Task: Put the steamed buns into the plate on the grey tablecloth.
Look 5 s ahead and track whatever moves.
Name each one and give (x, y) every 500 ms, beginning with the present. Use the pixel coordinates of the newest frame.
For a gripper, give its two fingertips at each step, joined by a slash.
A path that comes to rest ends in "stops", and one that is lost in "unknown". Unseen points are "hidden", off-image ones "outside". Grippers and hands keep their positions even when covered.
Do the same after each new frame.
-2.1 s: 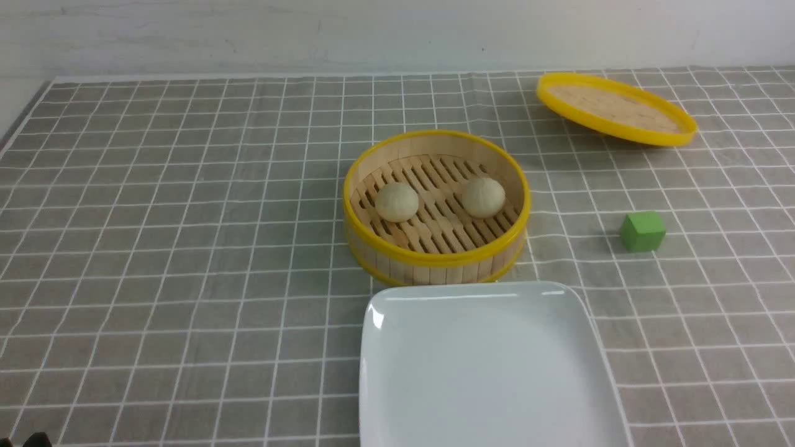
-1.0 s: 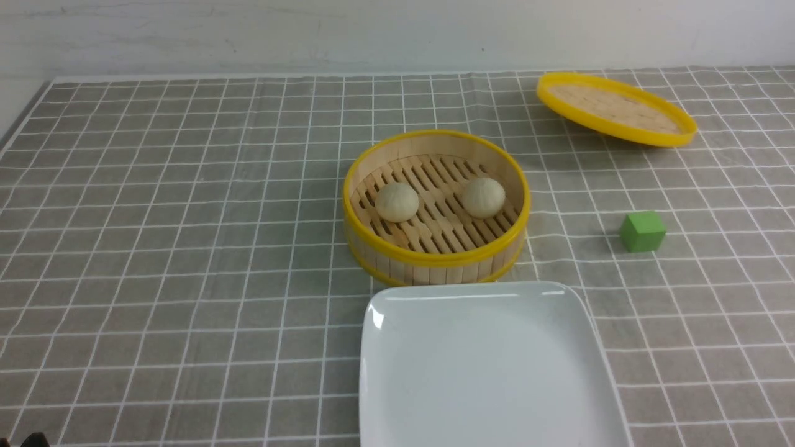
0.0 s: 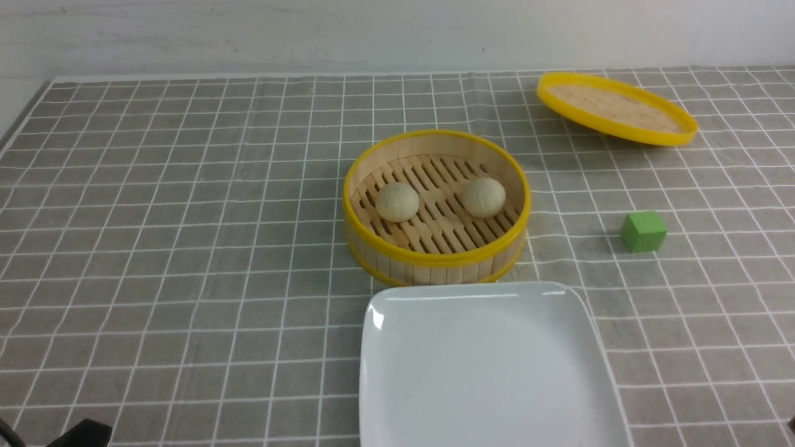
pale steamed bun: (483, 196) (483, 196) (483, 196) (483, 196) (503, 201) (553, 273) (532, 386) stops
pale steamed bun: (396, 201) (396, 201) (396, 201) (396, 201) (396, 201) (396, 201) (396, 201) (396, 201) (400, 199) (421, 188) (442, 177)
robot's left gripper: outside/(97, 432) outside outside/(123, 445) outside/(130, 433) outside/(128, 435) outside outside (142, 365)/(149, 363) (322, 209)/(324, 209) (380, 177)/(419, 182) (417, 174)/(419, 175)
robot's right gripper: outside outside (578, 282)/(604, 278) (467, 185)/(495, 176) (497, 156)/(500, 155) (539, 297)/(543, 295) (502, 360)/(539, 338) (733, 269)/(733, 268) outside (791, 395)/(791, 394) outside

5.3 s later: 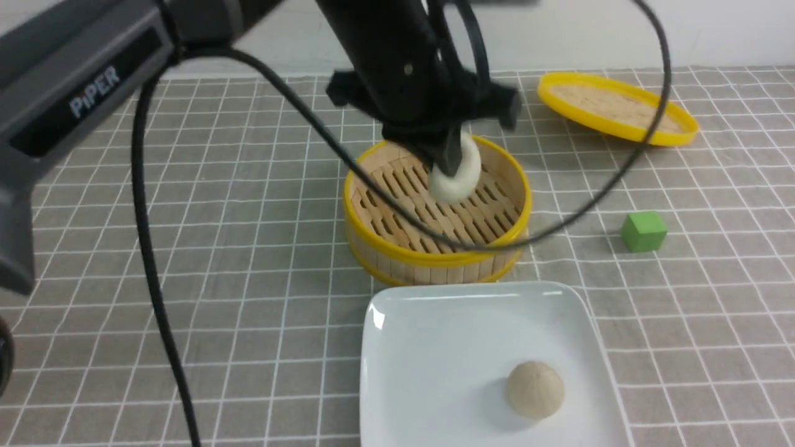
pale steamed bun: (455, 170) (450, 344) (456, 372) stops
robot's left gripper: (448, 169)/(451, 170) (434, 345)/(465, 357) (426, 289)/(475, 310) (438, 258)/(440, 258) (444, 250)/(444, 250) (441, 246)/(441, 246) (420, 212)/(422, 213) (211, 54)/(214, 55) (180, 317)/(183, 317) (233, 266)/(237, 268) (220, 325)/(225, 328)

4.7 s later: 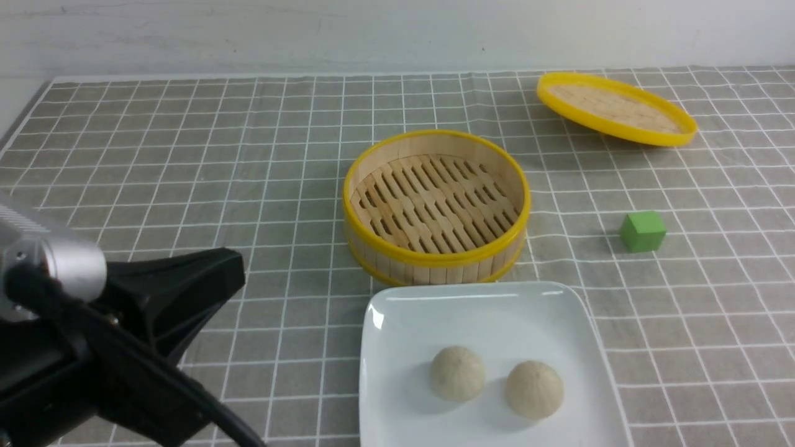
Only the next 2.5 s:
robot's left gripper: (232, 267)/(236, 270) (134, 356)/(140, 357) outside outside outside outside

